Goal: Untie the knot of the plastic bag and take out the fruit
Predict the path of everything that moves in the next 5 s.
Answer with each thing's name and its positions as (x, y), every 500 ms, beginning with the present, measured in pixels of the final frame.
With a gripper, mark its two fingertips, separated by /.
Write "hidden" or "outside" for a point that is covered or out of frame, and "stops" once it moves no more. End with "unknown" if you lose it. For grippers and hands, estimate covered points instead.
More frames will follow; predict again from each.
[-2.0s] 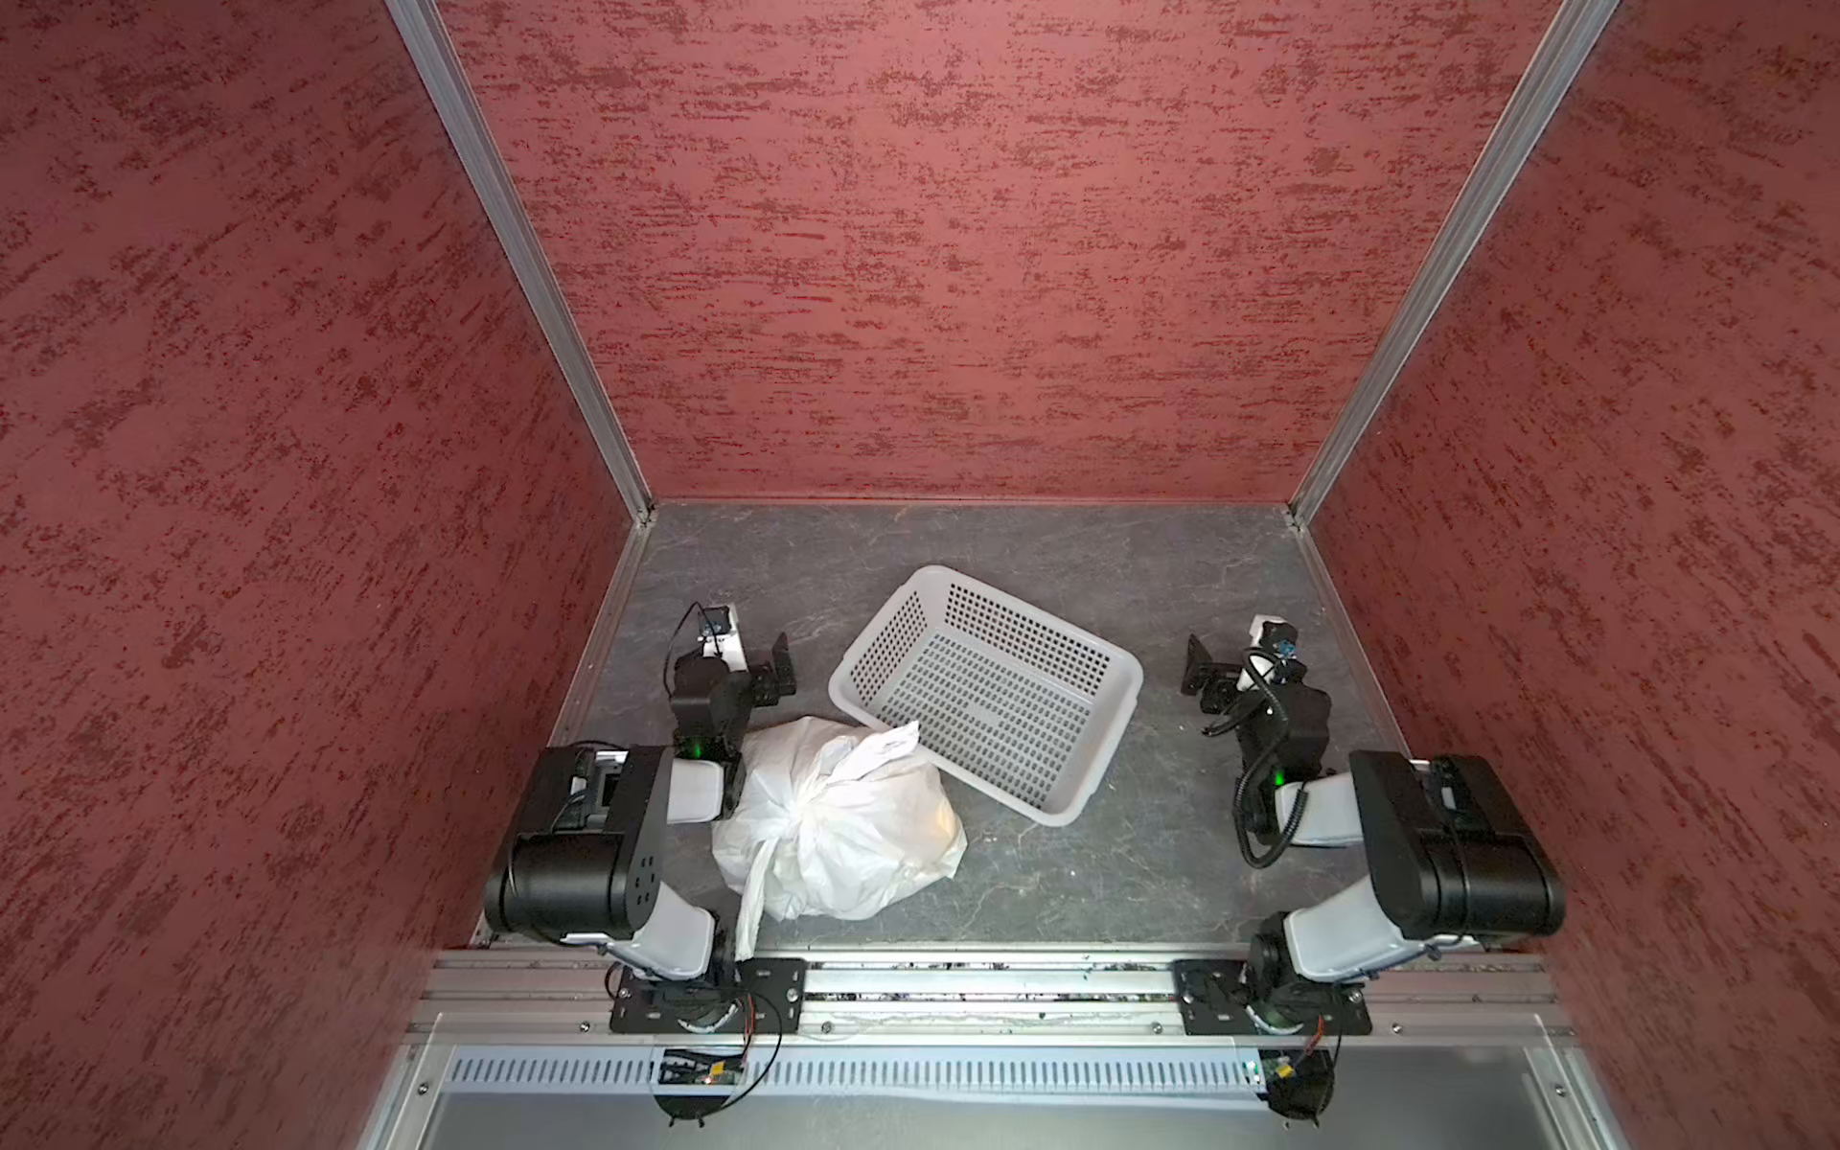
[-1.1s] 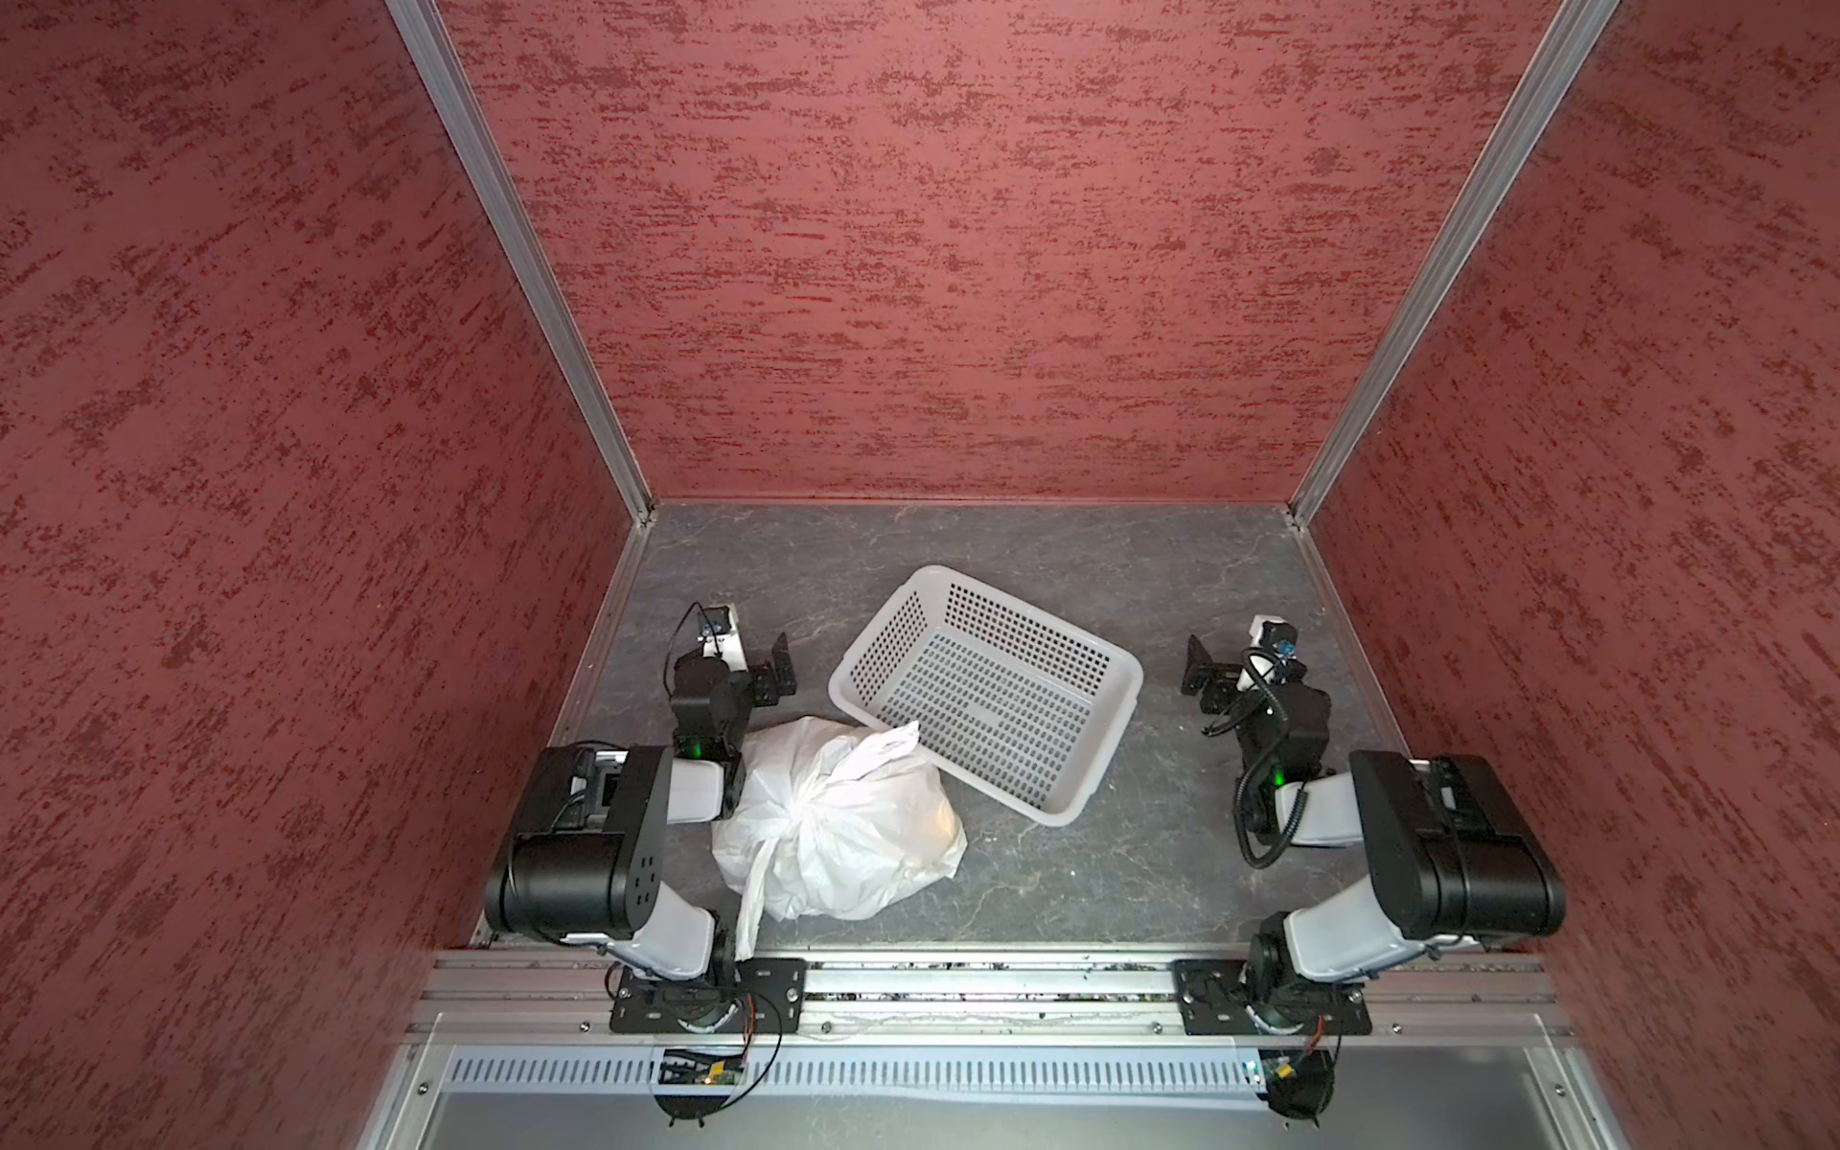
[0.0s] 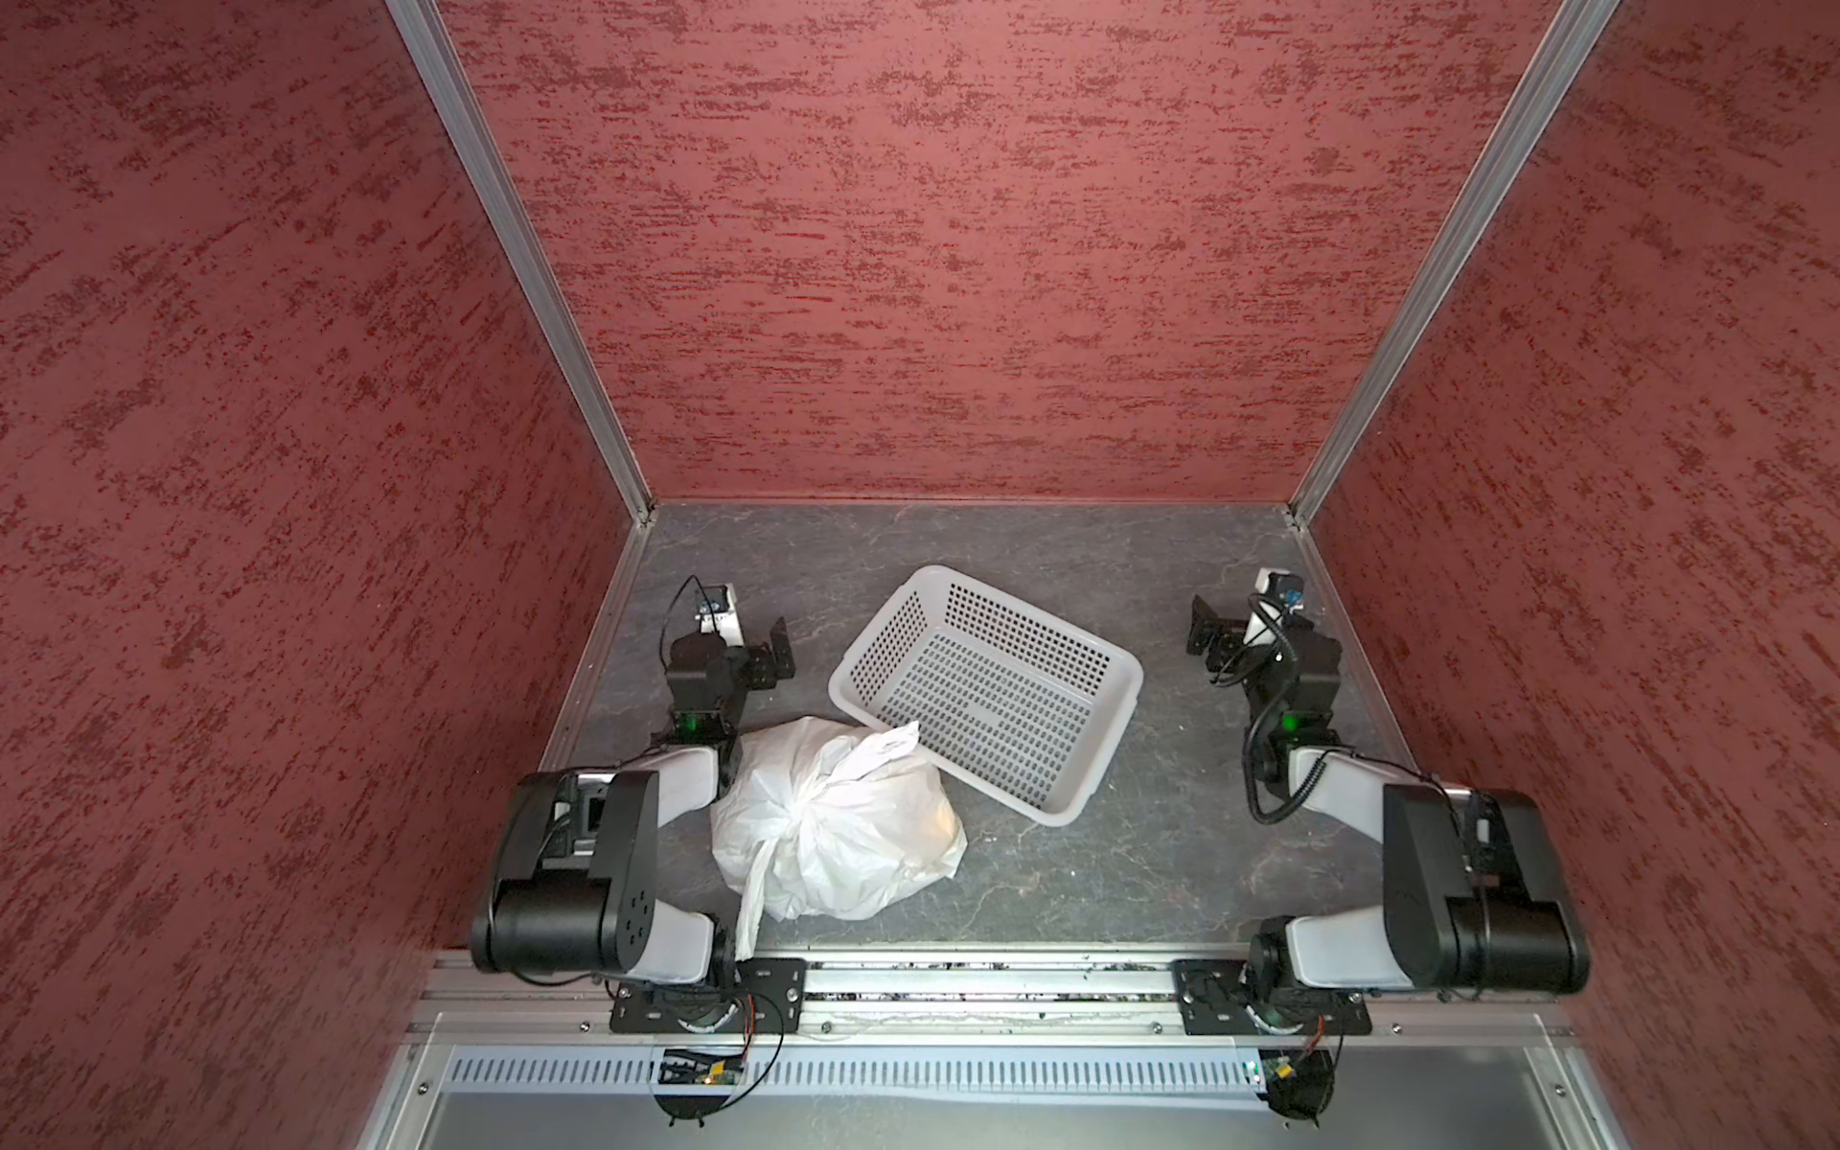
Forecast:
grey perforated plastic basket: (986, 690) (986, 690) (986, 690) (988, 681) (1033, 646) (1147, 597) (1237, 573) stops
robot's left gripper: (713, 627)/(781, 621) (720, 595)/(787, 584) (742, 611)/(802, 595) (742, 621)/(802, 603) (745, 624)/(804, 606) (770, 622)/(828, 609) (788, 622)/(847, 612) (788, 622)/(848, 611) (793, 682)/(852, 668) (765, 829)/(826, 799) (790, 815)/(833, 786)
robot's right gripper: (1196, 598)/(1265, 603) (1033, 629)/(1086, 596) (964, 778)/(995, 726) (958, 777)/(973, 751) (982, 734)/(988, 726) (1064, 631)/(1073, 628) (1148, 587)/(1157, 586) (1138, 607)/(1177, 602) (1103, 595)/(1162, 583) (1082, 618)/(1146, 603) (1079, 619)/(1143, 603)

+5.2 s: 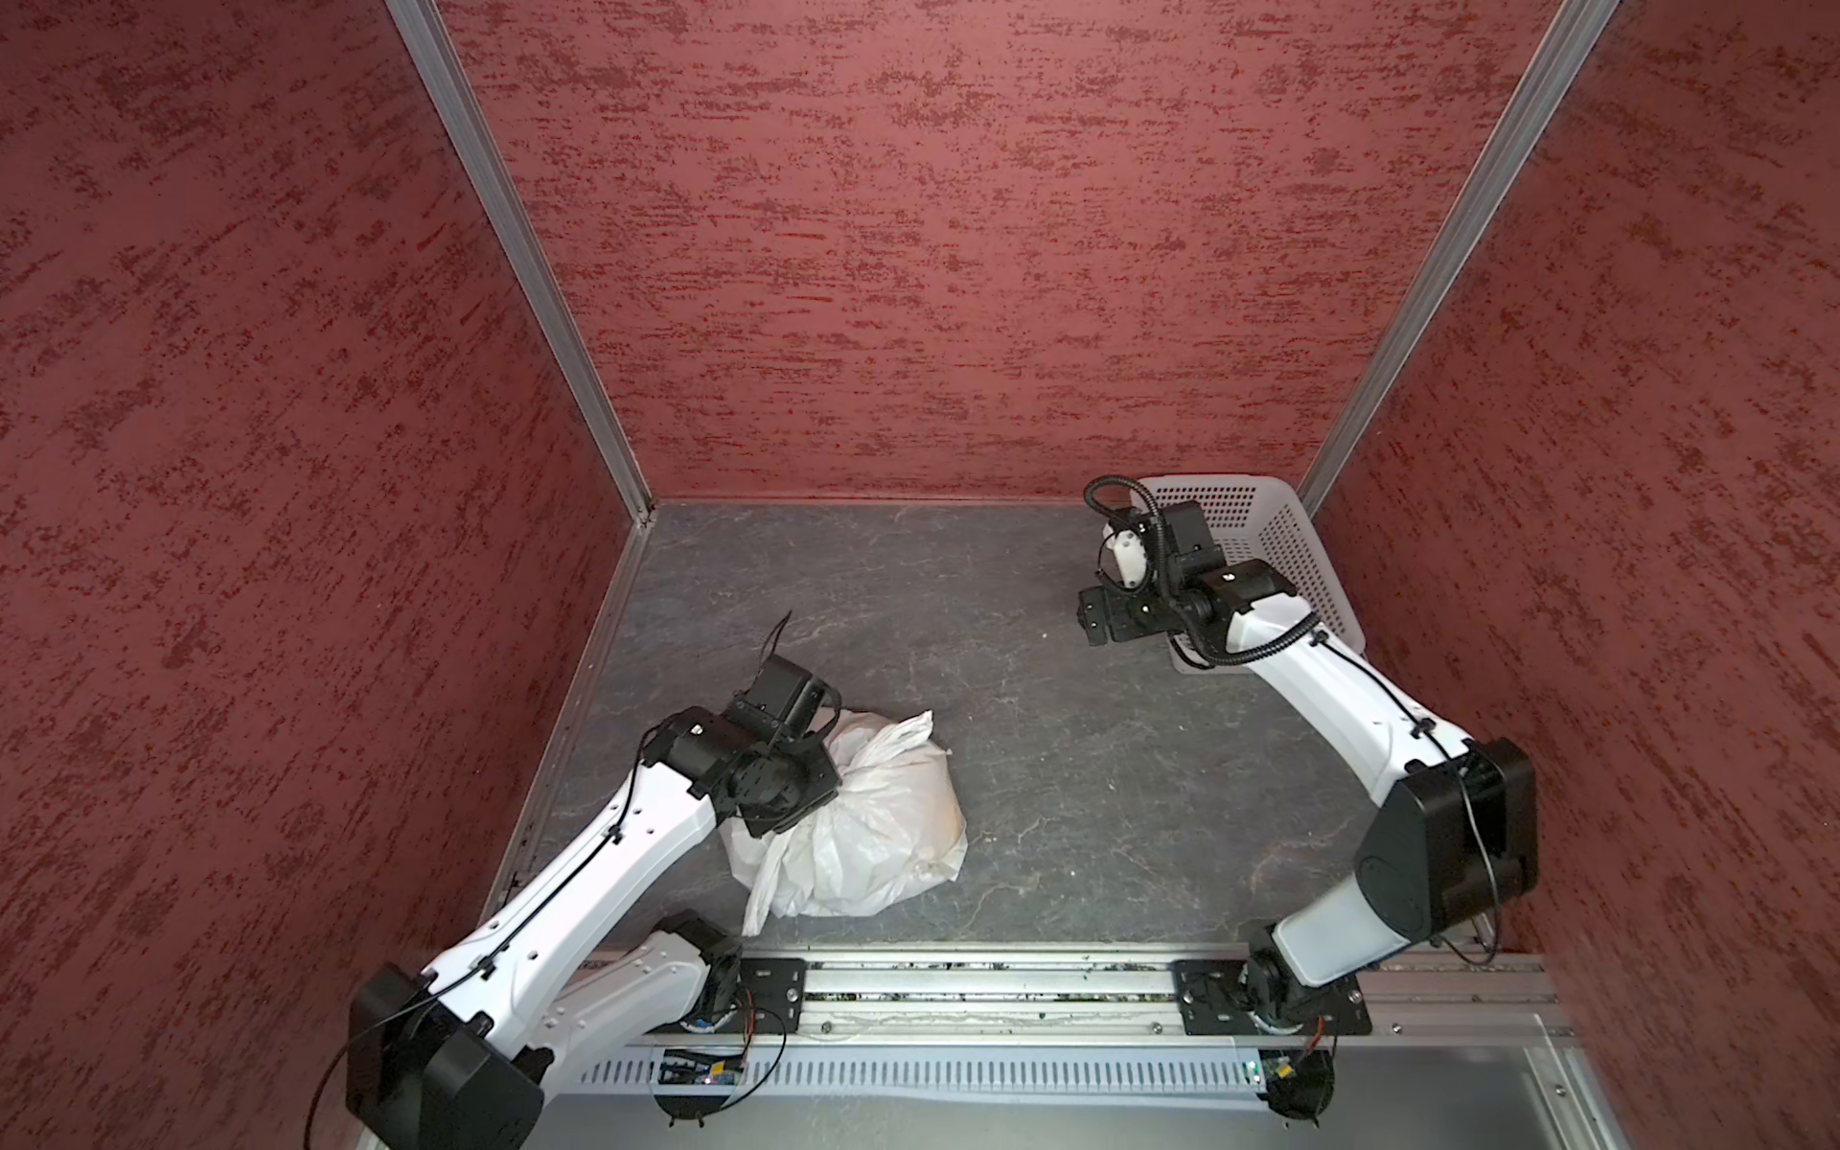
white plastic bag: (845, 819) (866, 795) (912, 745) (966, 694) (982, 682) stops
robot's left gripper: (809, 804)/(831, 790) (846, 768)/(847, 767) (906, 695)/(907, 694) (965, 644)/(966, 643) (967, 640)/(986, 623) (871, 635)/(913, 614) (912, 633)/(946, 635) (930, 641)/(946, 643) (939, 644)/(941, 644) (932, 637)/(934, 638) (882, 641)/(883, 641)
robot's right gripper: (1080, 617)/(1145, 601) (1083, 638)/(1147, 623) (1084, 630)/(1149, 616) (1085, 629)/(1150, 615) (1082, 624)/(1147, 611) (1015, 657)/(1075, 639) (994, 655)/(1057, 646) (980, 665)/(1047, 656) (975, 654)/(1037, 646) (989, 650)/(1005, 648) (1070, 654)/(1072, 654)

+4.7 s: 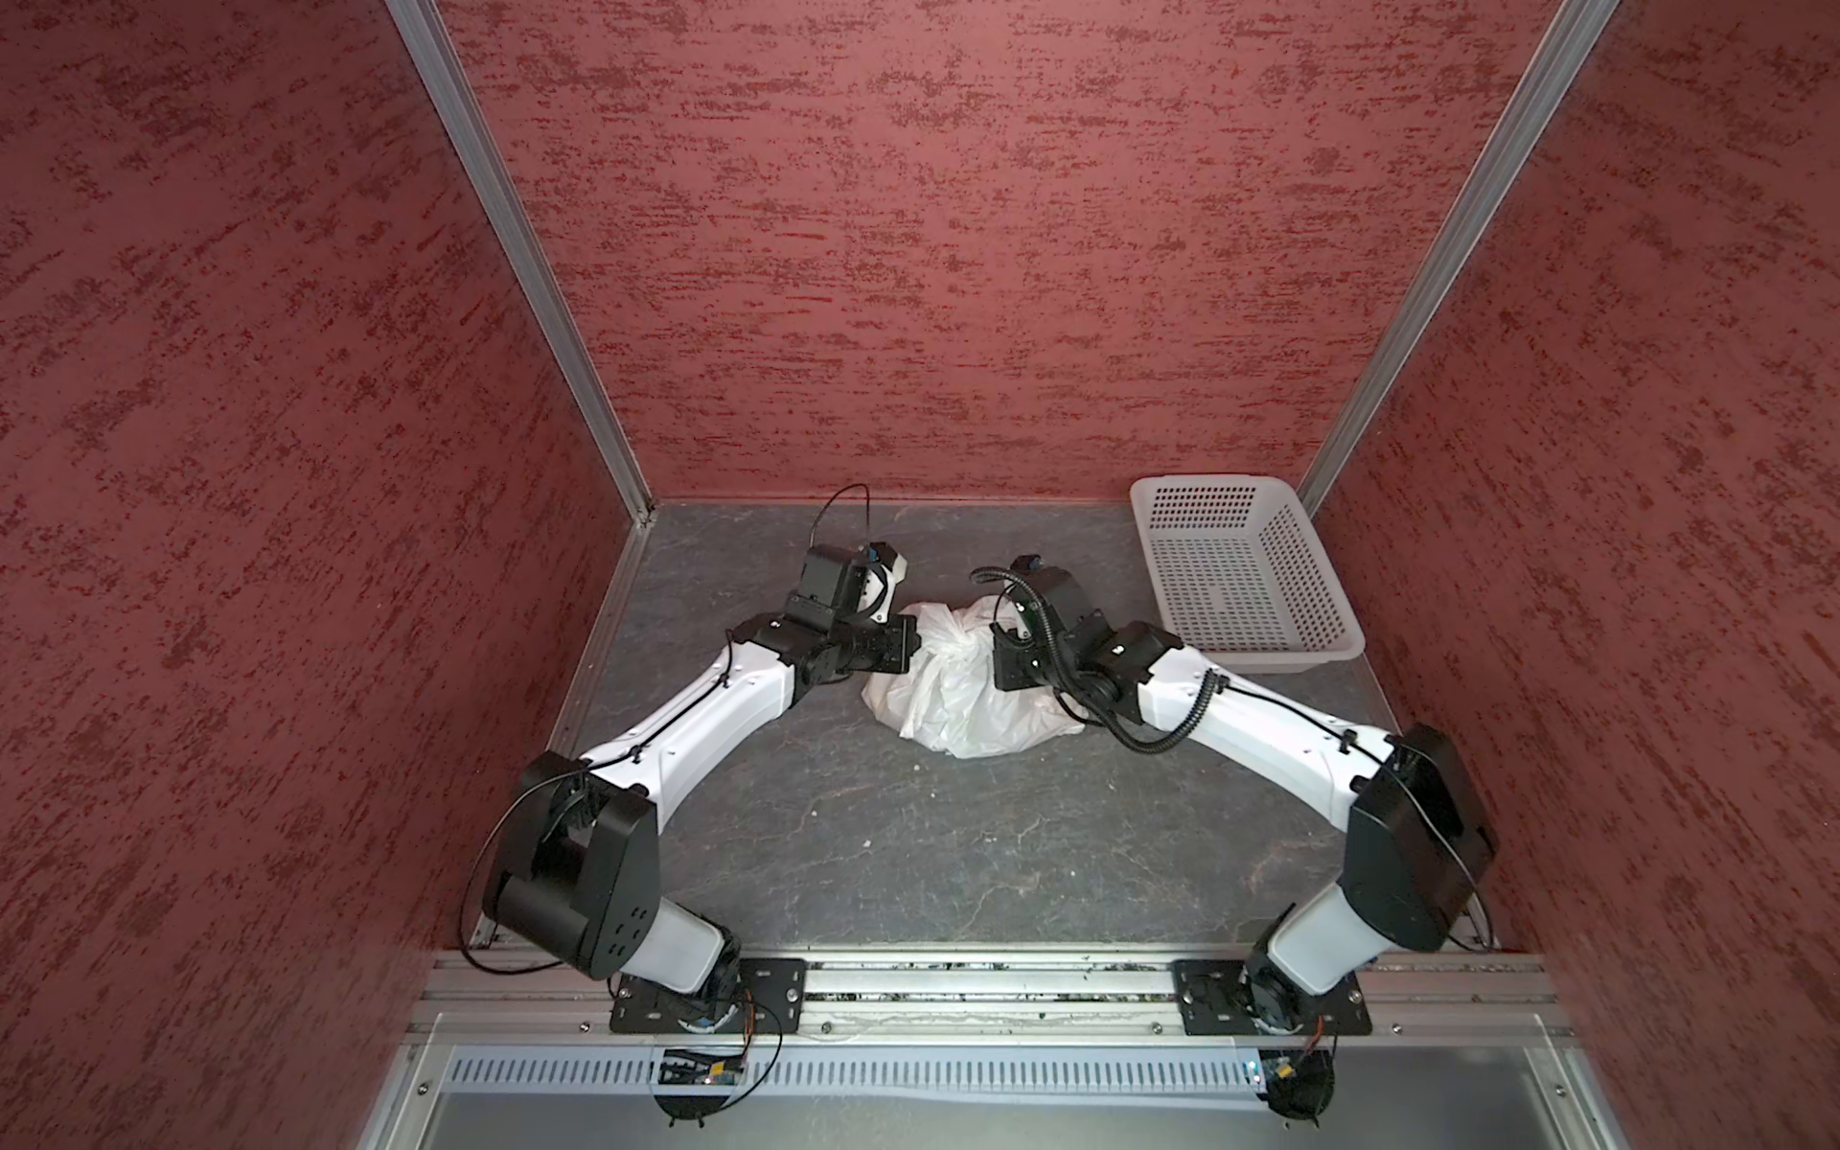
robot's left gripper: (918, 641)/(919, 641) (849, 663)/(850, 663) (853, 658)/(854, 658) (846, 648)/(895, 646) (903, 688)/(967, 716) (860, 656)/(912, 679) (886, 639)/(892, 641) (889, 623)/(891, 624) (853, 620)/(925, 643) (858, 620)/(929, 645) (786, 622)/(848, 632)
robot's right gripper: (1004, 649)/(1006, 649) (1133, 673)/(1134, 674) (1115, 643)/(1159, 655) (1053, 608)/(1112, 603) (1040, 617)/(1099, 608) (1048, 619)/(1109, 613) (969, 639)/(1027, 611) (966, 645)/(1009, 619) (983, 614)/(984, 613) stops

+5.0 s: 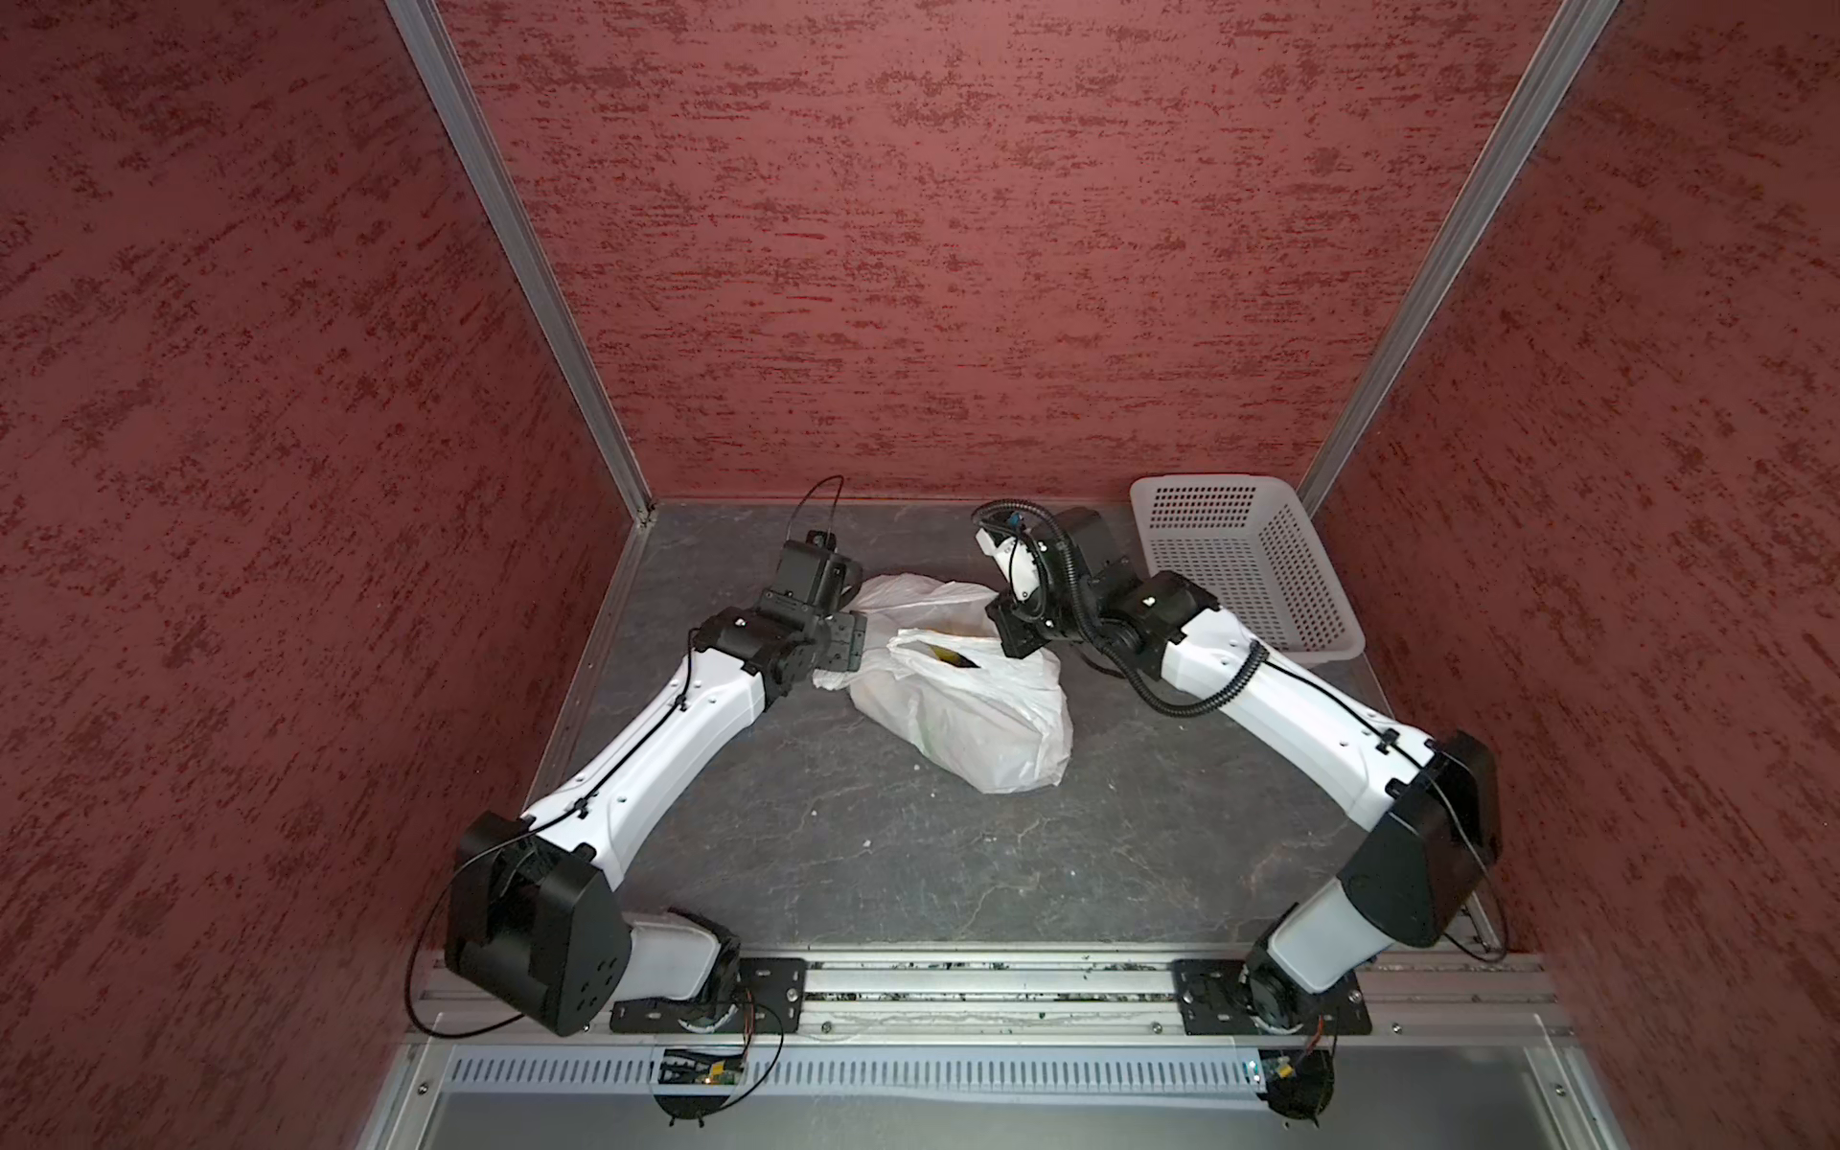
yellow banana: (952, 655) (952, 648) (952, 641) (943, 638) (933, 628) (926, 629) (920, 635) (948, 635) (955, 658) (963, 658) (969, 653)
dark avocado: (960, 664) (962, 658) (963, 653) (958, 651) (947, 640) (940, 635) (937, 635) (946, 645) (967, 665) stops
red fruit: hidden hidden hidden hidden hidden hidden (917, 655) hidden (952, 684) stops
robot's left gripper: (786, 622)/(848, 632) (818, 629)/(888, 637) (833, 638)/(873, 636) (847, 635)/(848, 635) (868, 643)/(869, 643) (872, 639)/(873, 639) (876, 640)/(878, 640) (867, 635)/(869, 635) (884, 653)/(885, 653) stops
robot's right gripper: (991, 609)/(993, 609) (996, 608)/(997, 607) (996, 613)/(997, 613) (1001, 610)/(1002, 609) (980, 536)/(998, 528) (980, 564)/(1046, 546) (953, 640)/(1023, 632) (1086, 638)/(1088, 638) (1112, 647)/(1114, 647) (1082, 656)/(1124, 648) (991, 624)/(1055, 583)

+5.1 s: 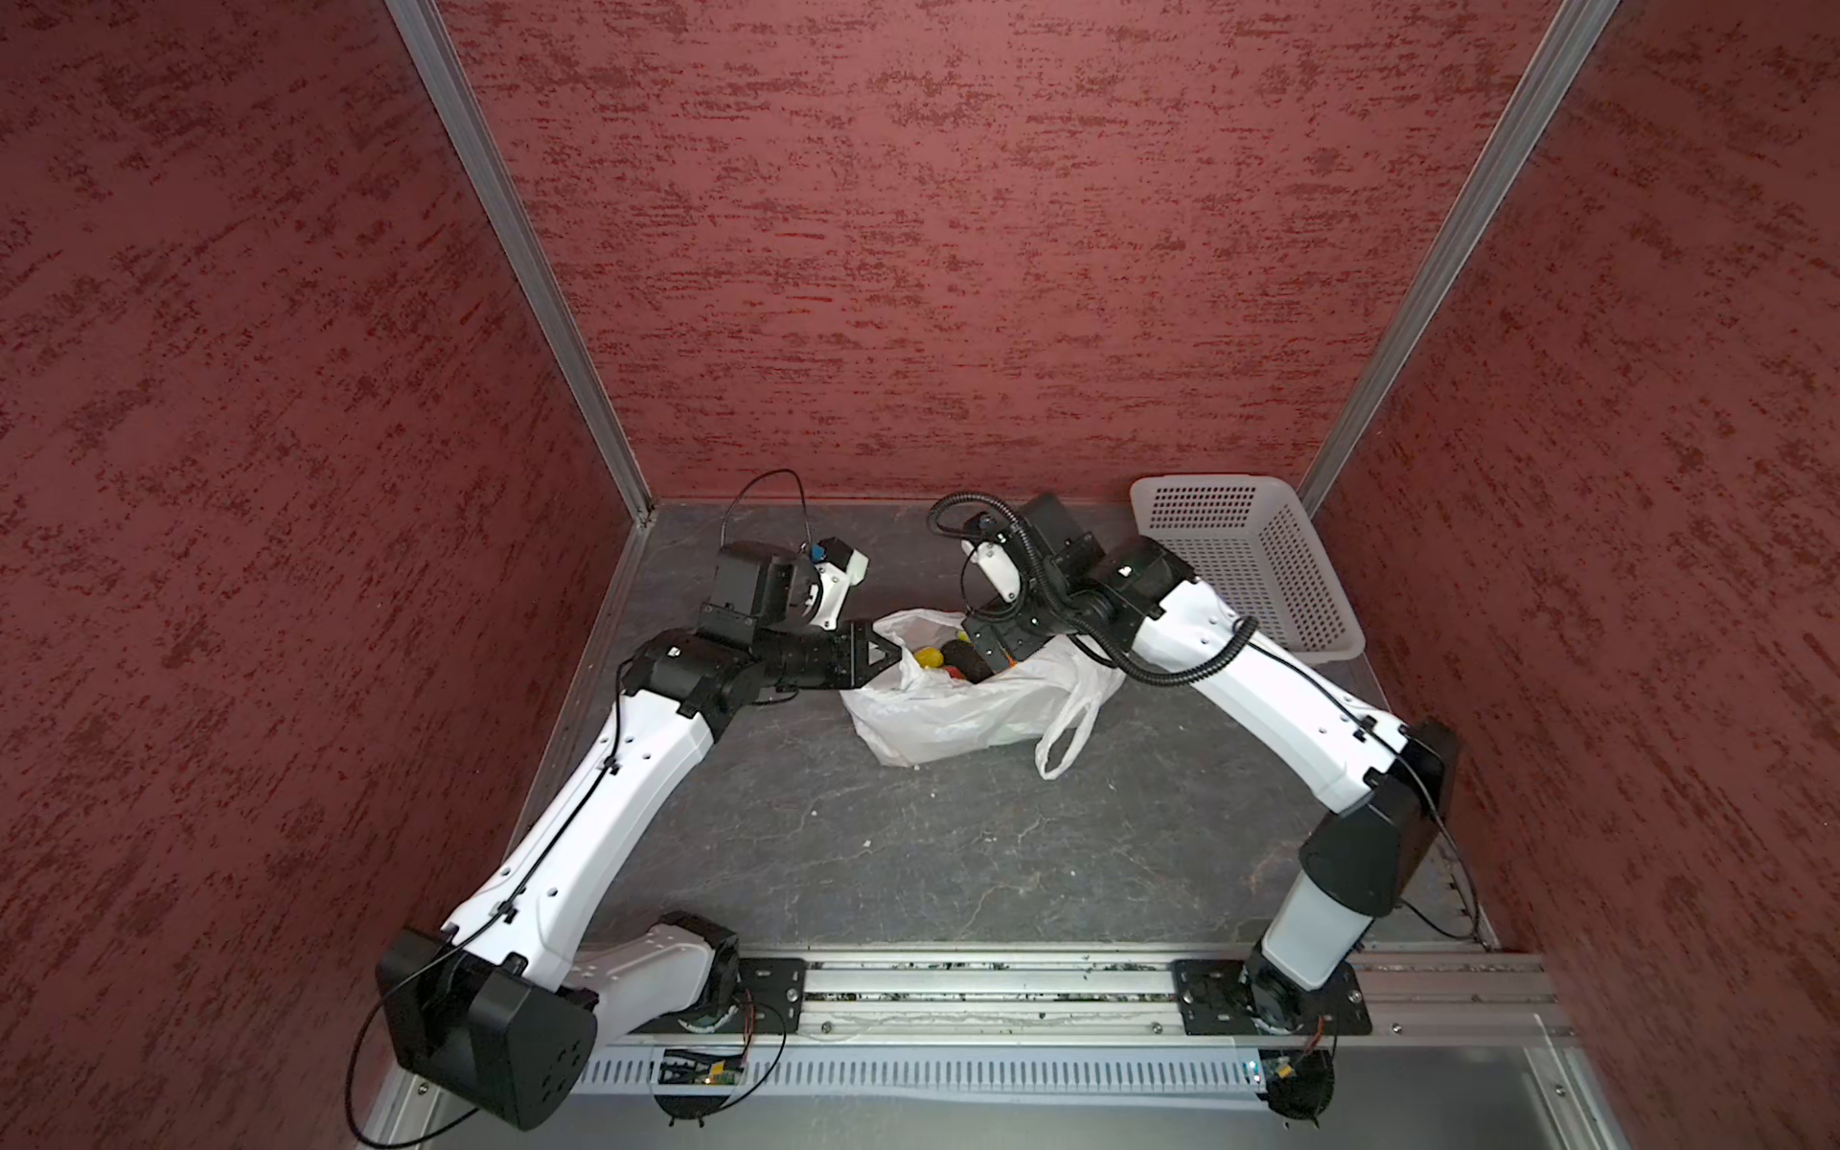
robot's left gripper: (898, 654)/(899, 654) (891, 656)/(891, 656) (833, 633)/(891, 622) (872, 639)/(946, 644) (848, 642)/(926, 643) (886, 643)/(921, 640) (891, 637)/(892, 637) (902, 661)/(903, 661) (896, 661)/(897, 661) (894, 671)/(895, 671) (900, 703)/(901, 703)
robot's right gripper: (978, 637)/(1037, 591) (982, 603)/(983, 602) (994, 589)/(995, 588) (991, 593)/(992, 592) (988, 597)/(989, 596) (988, 596)/(989, 596) (997, 609)/(998, 609) (1011, 625)/(1012, 624) (1007, 588)/(1066, 572) (933, 673)/(995, 652) (978, 623)/(1041, 627)

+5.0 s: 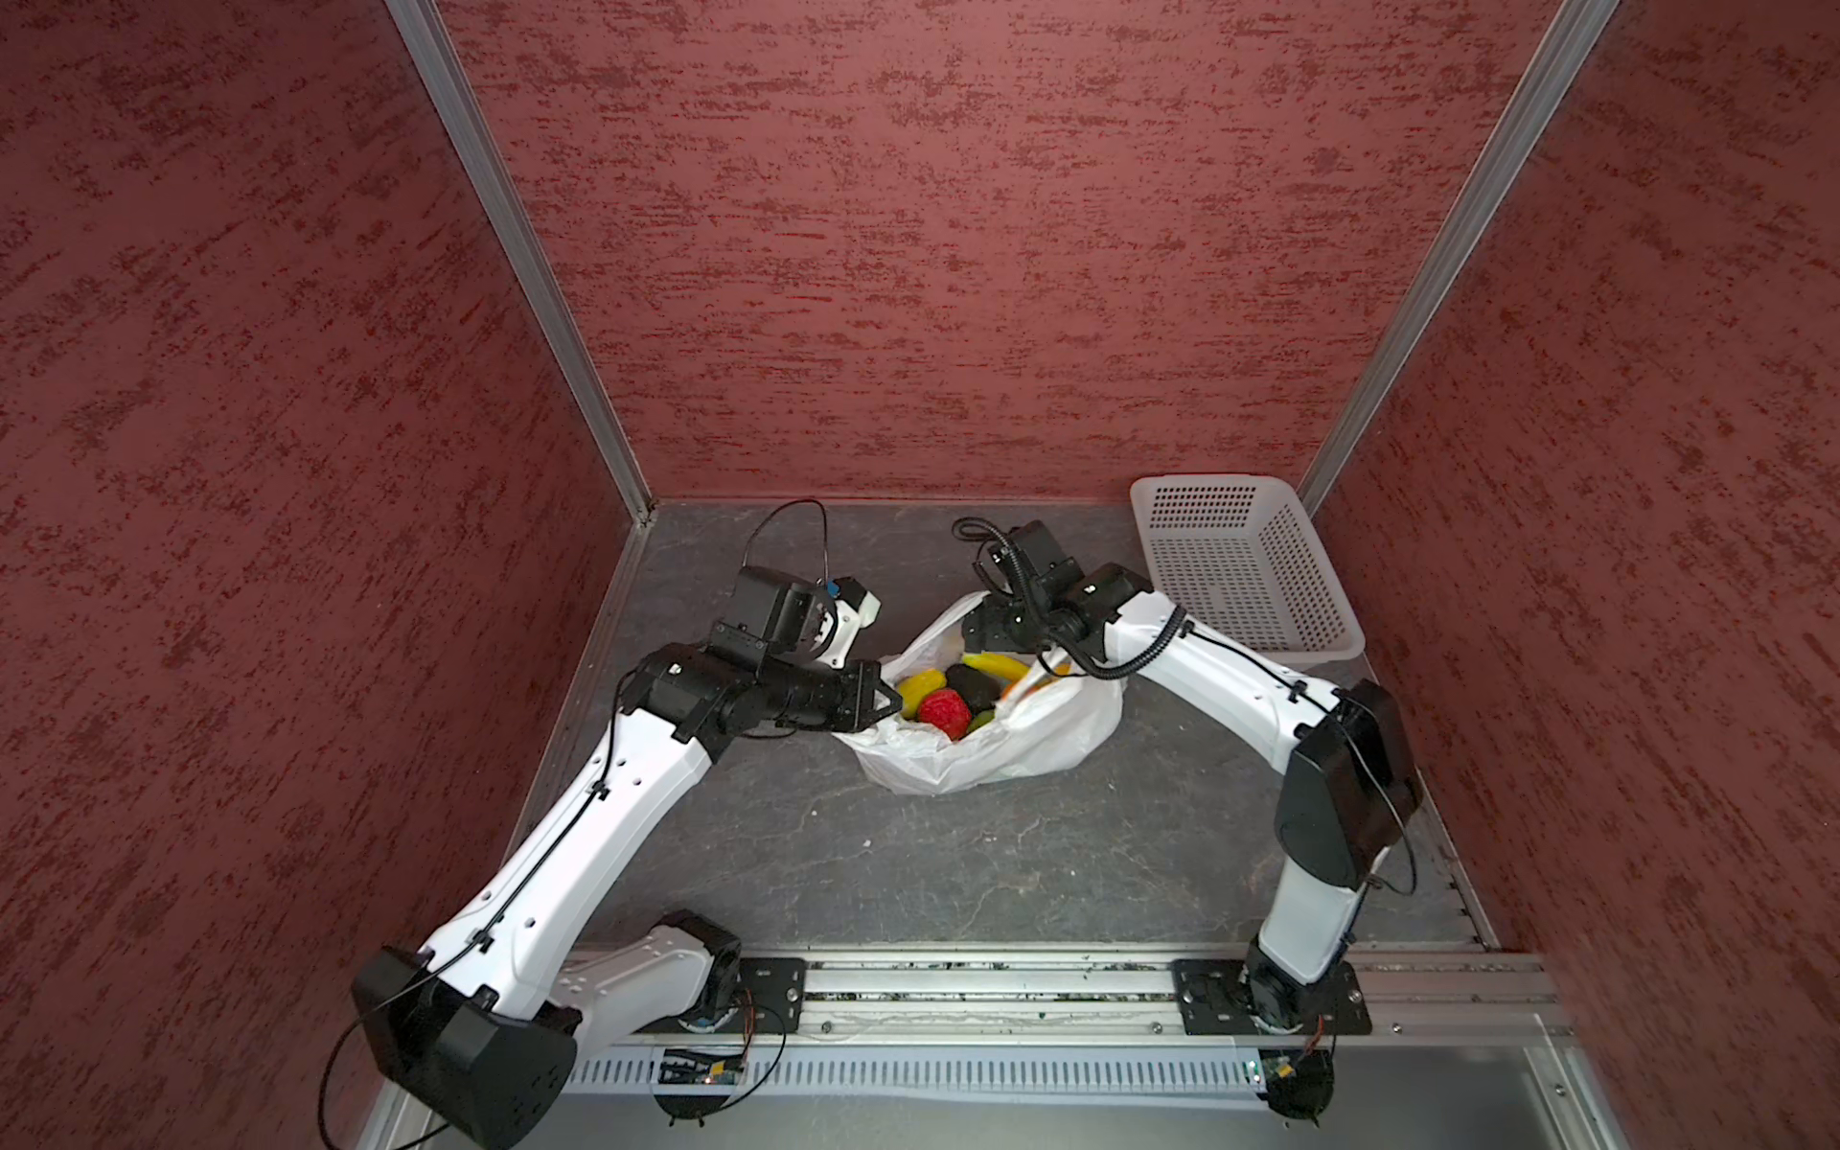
green fruit: (983, 724) hidden hidden hidden hidden hidden hidden (1009, 733) (1012, 735) (1026, 736) (1033, 730)
robot's left gripper: (899, 705)/(900, 705) (925, 648)/(926, 648) (937, 669)/(938, 670) (932, 660)/(933, 660) (917, 643)/(918, 643) (930, 696)/(932, 696) (925, 747)/(926, 747) (938, 705)/(939, 705) (946, 679)/(947, 678) (940, 713)/(941, 713) (925, 759)/(927, 759)
robot's right gripper: (968, 627)/(1029, 629) (1033, 611)/(1102, 618) (977, 712)/(1043, 699) (995, 779)/(1064, 760) (971, 787)/(1035, 749) (967, 763)/(1027, 737) (1005, 692)/(1071, 678) (991, 698)/(1058, 688) (1002, 812)/(1068, 786) (938, 778)/(1001, 753) (1038, 686)/(1104, 688)

